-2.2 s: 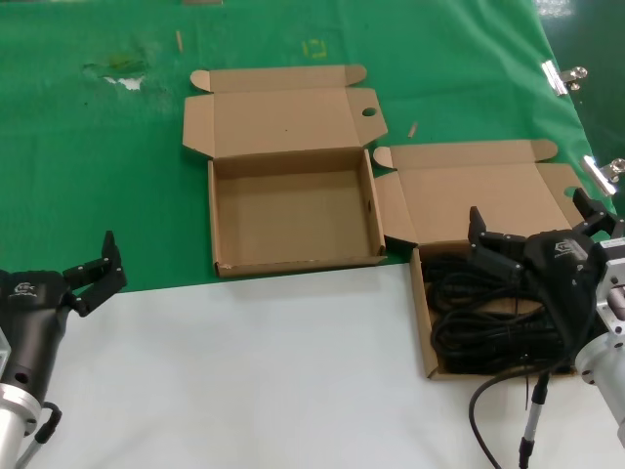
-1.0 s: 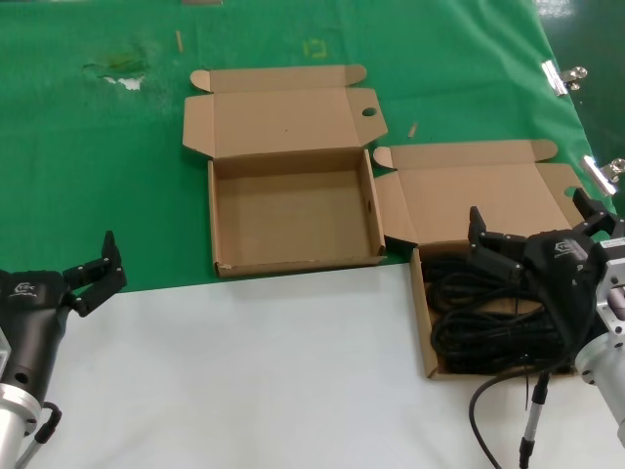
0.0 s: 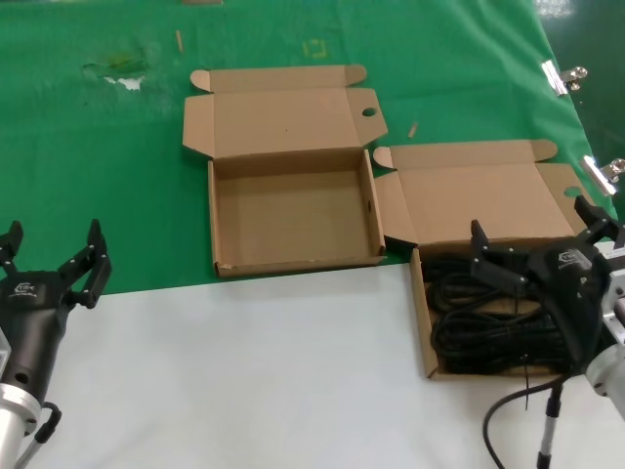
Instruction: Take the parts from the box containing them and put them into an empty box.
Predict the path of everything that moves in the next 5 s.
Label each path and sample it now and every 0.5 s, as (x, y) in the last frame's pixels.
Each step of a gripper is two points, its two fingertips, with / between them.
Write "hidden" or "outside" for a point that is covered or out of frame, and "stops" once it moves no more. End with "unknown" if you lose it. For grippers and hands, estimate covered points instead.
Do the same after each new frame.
coiled black power cord: (511, 335) (511, 335) (511, 335) (511, 335) (511, 335) (511, 333) (512, 319) (514, 311) (505, 277) (440, 230) (344, 192)
robot's left gripper: (17, 224)/(92, 224) (38, 219)/(76, 219) (51, 217)/(63, 217) stops
robot's right gripper: (477, 225)/(577, 201) (474, 268)/(561, 206) (514, 323)/(552, 227) (555, 359)/(562, 262) (564, 353)/(572, 262) (562, 343)/(569, 276) (560, 322)/(564, 287) (561, 303)/(563, 291) (558, 271)/(559, 264) (506, 207)/(508, 200) (398, 184)/(400, 177)

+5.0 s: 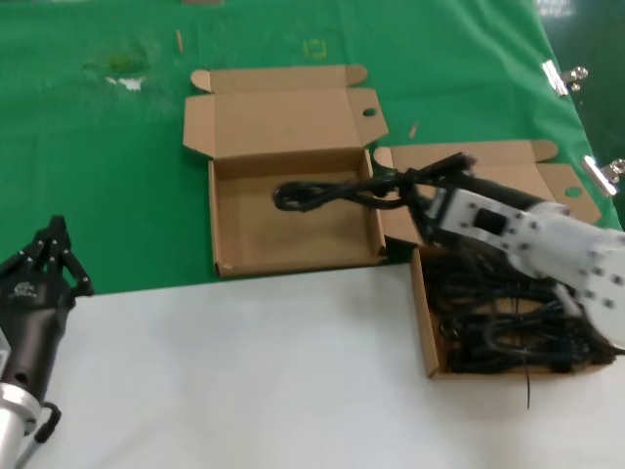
coiled black power cord: (344, 192) (296, 204) (292, 213) (296, 221) stops
robot's left gripper: (54, 217)/(61, 217) (54, 217)/(61, 217) (54, 217)/(61, 217) (54, 217)/(61, 217) (54, 217)/(61, 217) (54, 217)/(61, 217) (53, 217)/(61, 217) (47, 218)/(67, 218) (28, 221)/(84, 221) (4, 229)/(102, 228) outside/(107, 232)
robot's right gripper: (398, 184)/(400, 177) (344, 197)/(346, 191) (335, 204)/(338, 198) (338, 219)/(343, 201) (350, 227)/(363, 188) (405, 228)/(439, 156) (435, 229)/(484, 147) (424, 224)/(485, 144) (420, 214)/(496, 144) (428, 206)/(516, 149) (445, 201)/(542, 163)

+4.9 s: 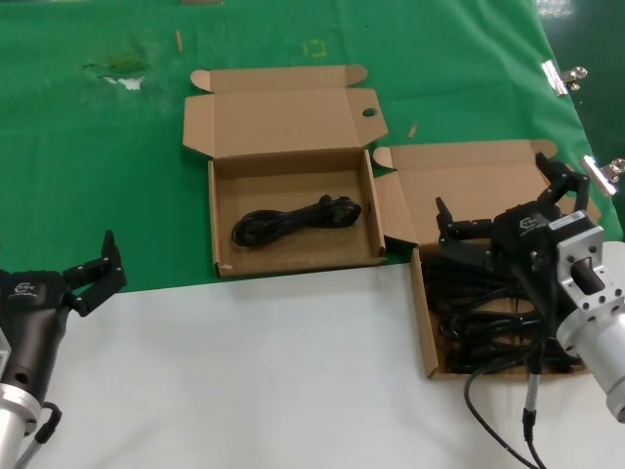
robot's right gripper: (441, 202)/(537, 159) (465, 203)/(564, 181) (471, 205)/(571, 188) stops

